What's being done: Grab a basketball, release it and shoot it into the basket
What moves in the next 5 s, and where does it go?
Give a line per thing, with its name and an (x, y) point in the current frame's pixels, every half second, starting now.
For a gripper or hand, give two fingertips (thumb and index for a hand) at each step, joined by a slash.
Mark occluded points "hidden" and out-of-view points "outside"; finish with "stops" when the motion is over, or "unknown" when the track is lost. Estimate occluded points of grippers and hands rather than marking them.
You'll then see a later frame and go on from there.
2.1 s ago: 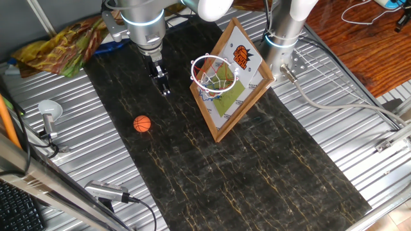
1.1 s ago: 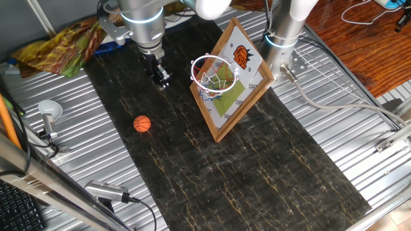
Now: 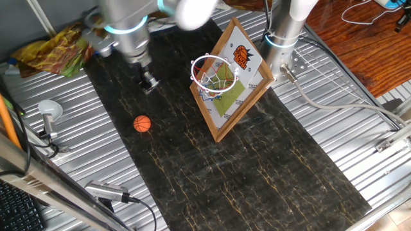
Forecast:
gripper: (147, 92)/(147, 92) (139, 106)/(137, 105) (145, 117)/(134, 109) (145, 121)/(133, 113) (145, 125)/(133, 117) (145, 125)/(133, 117) (145, 125)/(133, 117) (145, 125)/(134, 117) (145, 125)/(134, 117) (146, 127)/(134, 119) (147, 130)/(132, 119)

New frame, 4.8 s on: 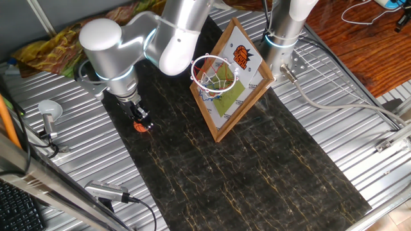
small orange basketball: (142, 124) (142, 124) (142, 124) (141, 123) (146, 113) (151, 103) (155, 92) (166, 70) stops
gripper: (146, 128)/(134, 119) (147, 130)/(132, 119) (146, 129)/(134, 121) (145, 128)/(135, 122) (143, 125)/(134, 118) (147, 116)/(136, 109) (158, 96)/(147, 89) (167, 77)/(157, 70) (169, 72)/(158, 66) stops

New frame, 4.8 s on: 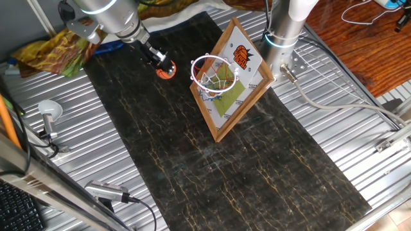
small orange basketball: (166, 69) (170, 67) (181, 65) (192, 63) (204, 61) (206, 66) (207, 68) (194, 79) (162, 106) (130, 133) hidden
gripper: (169, 72)/(158, 67) (172, 69)/(161, 65) (187, 63)/(175, 57) (199, 60)/(188, 54) (206, 64)/(196, 58) (208, 70)/(198, 64) (208, 71)/(198, 65) (209, 71)/(199, 65) (209, 71)/(198, 65) stops

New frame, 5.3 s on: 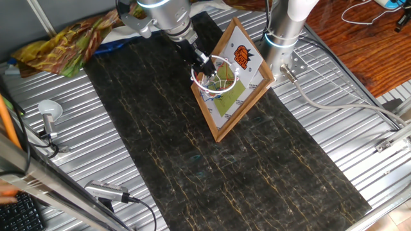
human hand: (2, 180)/(18, 185) outside outside outside outside outside outside outside outside outside (9, 225)/(20, 228)
gripper: (210, 77)/(197, 69) (209, 77)/(196, 70) (203, 79)/(191, 70) (190, 84)/(183, 78) (185, 85)/(185, 85) (185, 85)/(185, 85) (186, 85)/(186, 85) (178, 91)/(178, 91) (175, 108)/(175, 108) stops

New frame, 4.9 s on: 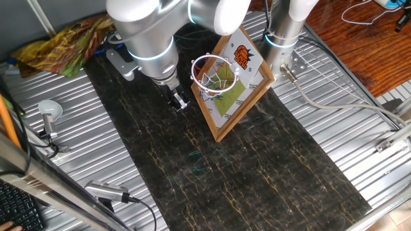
human hand: (12, 223)/(22, 228) (1, 230)/(11, 228) outside outside outside (1, 182)/(4, 192) outside outside outside outside outside

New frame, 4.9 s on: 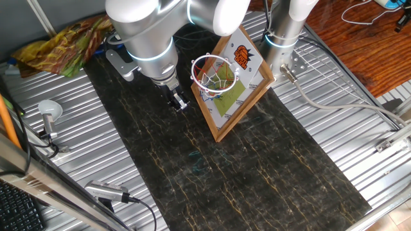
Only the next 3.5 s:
human hand: outside (10, 209)/(19, 217) (6, 207)/(30, 206) (7, 207)/(30, 206) (7, 207)/(30, 206) (7, 204)/(27, 204) (3, 189)/(17, 192) (1, 180)/(10, 185)

